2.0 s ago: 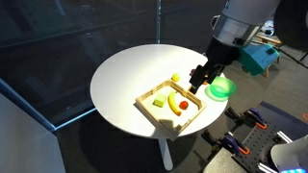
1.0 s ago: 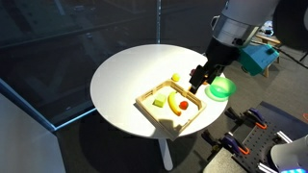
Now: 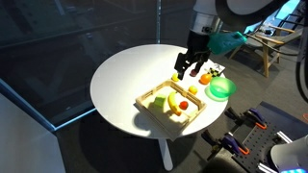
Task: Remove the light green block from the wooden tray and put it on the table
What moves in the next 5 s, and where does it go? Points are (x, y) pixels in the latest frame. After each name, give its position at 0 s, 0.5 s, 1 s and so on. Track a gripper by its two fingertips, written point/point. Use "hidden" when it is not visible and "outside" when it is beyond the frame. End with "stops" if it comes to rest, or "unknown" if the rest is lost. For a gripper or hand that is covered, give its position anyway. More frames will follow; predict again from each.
gripper: (197, 72)/(181, 79) (186, 71)/(174, 80) (181, 70)/(172, 80) (181, 71)/(171, 81) (180, 73)/(171, 83) (175, 81)/(166, 91) (170, 85)/(162, 95) (165, 87)/(158, 97) (164, 89)/(157, 99) (164, 91)/(157, 101) (162, 95)/(158, 101)

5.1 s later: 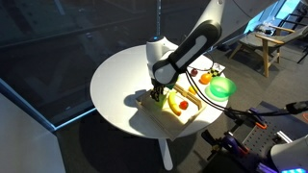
light green block: (160, 100) (163, 98) (168, 91) (174, 86) (179, 79) (183, 72) (184, 69) (185, 67) (186, 67) (186, 68) (185, 70)
gripper: (162, 95)/(158, 100) (164, 92)/(160, 97) (169, 85)/(164, 90) (176, 81)/(170, 85) (184, 75)/(177, 78) (187, 68)/(180, 70) (189, 65)/(182, 65) (189, 64)/(182, 64) (190, 64)/(183, 64) (189, 66)/(183, 66) (189, 68)/(182, 69)

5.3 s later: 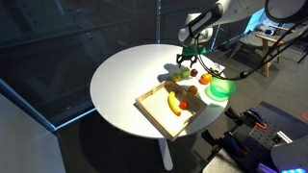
gripper: (191, 68)/(180, 68) (190, 67)/(178, 67) (187, 65)/(175, 66) (184, 61)/(171, 62) (181, 57)/(168, 59) (179, 54)/(165, 56) (180, 53)/(166, 56) (183, 52)/(169, 56) (190, 52)/(175, 58) (196, 49)/(181, 55) (197, 44)/(182, 50)

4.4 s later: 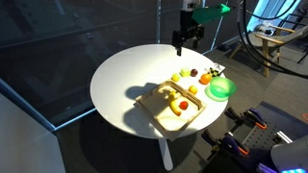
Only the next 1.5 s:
gripper: (195, 50)/(180, 56) (197, 45)/(182, 51) (199, 42)/(183, 48) (200, 43)/(184, 49)

